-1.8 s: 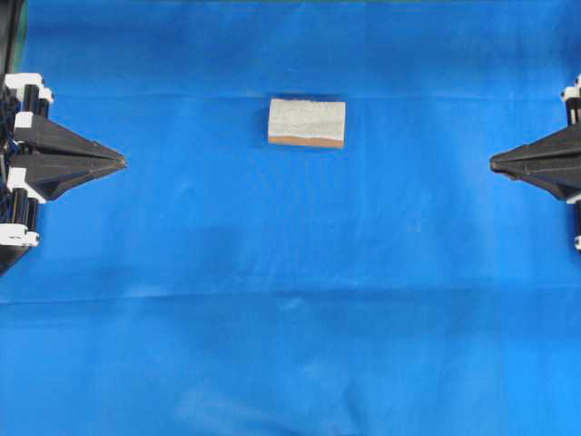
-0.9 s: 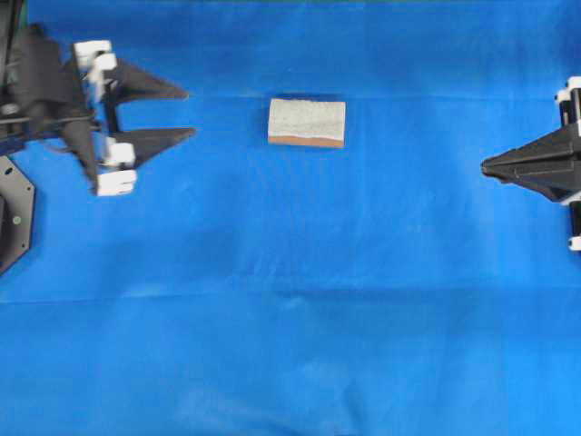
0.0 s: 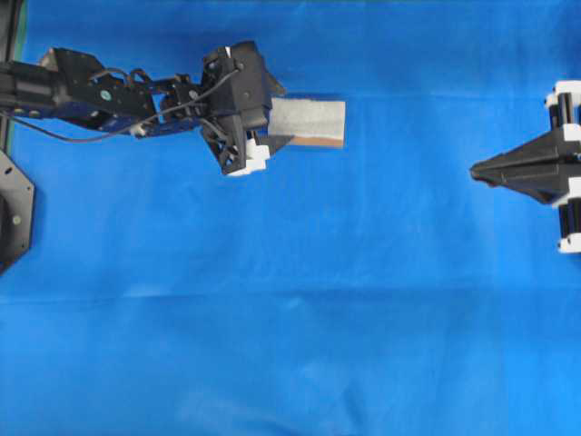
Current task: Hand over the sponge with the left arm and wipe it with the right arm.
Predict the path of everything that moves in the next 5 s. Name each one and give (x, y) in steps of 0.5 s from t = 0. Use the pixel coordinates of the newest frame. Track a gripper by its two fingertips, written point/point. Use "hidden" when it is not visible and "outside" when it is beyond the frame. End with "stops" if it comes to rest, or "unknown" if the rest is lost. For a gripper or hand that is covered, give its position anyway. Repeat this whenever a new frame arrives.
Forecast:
grey and orange sponge: (307, 123) (307, 123) (306, 123) (311, 132) (307, 190) (306, 207) (307, 207) (306, 204) (305, 203) (305, 201) (311, 200)
robot's left gripper: (289, 87)/(299, 146) (288, 90)/(299, 145) (294, 107)/(299, 133) (297, 113)/(300, 141) (291, 168)/(295, 198) (293, 190)/(296, 220) (293, 190)/(296, 220) (293, 187)/(296, 217) (293, 184)/(296, 210) (296, 187)/(299, 209) (278, 165)/(284, 225)
robot's right gripper: (481, 183)/(480, 163) (478, 185)/(476, 164) (478, 185)/(476, 164) (477, 187)/(475, 166) (475, 176)/(474, 156) (459, 175)/(458, 156) (386, 225)/(383, 154) (327, 233)/(328, 166) (316, 233)/(319, 169) (318, 214)/(319, 186) (327, 216)/(328, 188)

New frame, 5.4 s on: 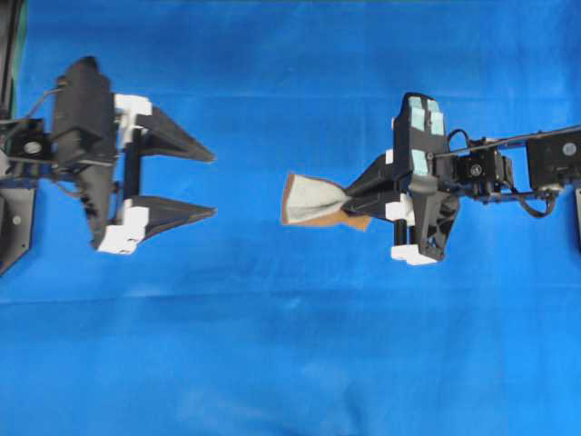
grey and orange sponge: (326, 201) (324, 209) (323, 218) (321, 196) (319, 160) (313, 199) (313, 203) (318, 163) (314, 166) (314, 195) (314, 227)
robot's left gripper: (216, 154)/(217, 216) (204, 152)/(203, 216) stops
robot's right gripper: (345, 217)/(345, 190) (341, 224)/(341, 197) (335, 235)/(336, 211) (334, 204)/(336, 181) (336, 162)/(342, 140) (327, 238)/(329, 215) (327, 257)/(328, 233) (332, 172)/(337, 150) (331, 183)/(335, 161) (330, 276)/(330, 252) (329, 277)/(329, 253)

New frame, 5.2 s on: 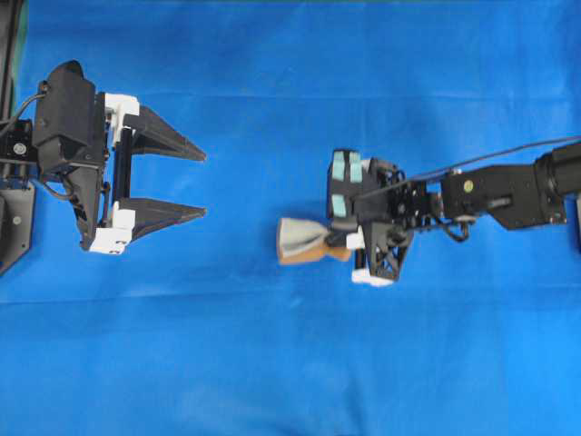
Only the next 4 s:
grey and orange sponge: (314, 241) (315, 224) (315, 208) (314, 207) (312, 211) stops
robot's left gripper: (205, 152)/(203, 216) (204, 152)/(203, 216) (204, 152)/(203, 217) (204, 153)/(203, 217) (204, 153)/(203, 217) (203, 154)/(202, 217) (161, 136)/(156, 205) (93, 125)/(83, 200) (66, 137)/(55, 208)
robot's right gripper: (332, 244)/(333, 220) (332, 216)/(335, 193) (331, 216)/(334, 193) (328, 219)/(336, 165) (341, 223)/(344, 159) (346, 218)/(348, 152) (399, 201)/(401, 128) (505, 184)/(505, 105) (534, 196)/(534, 122)

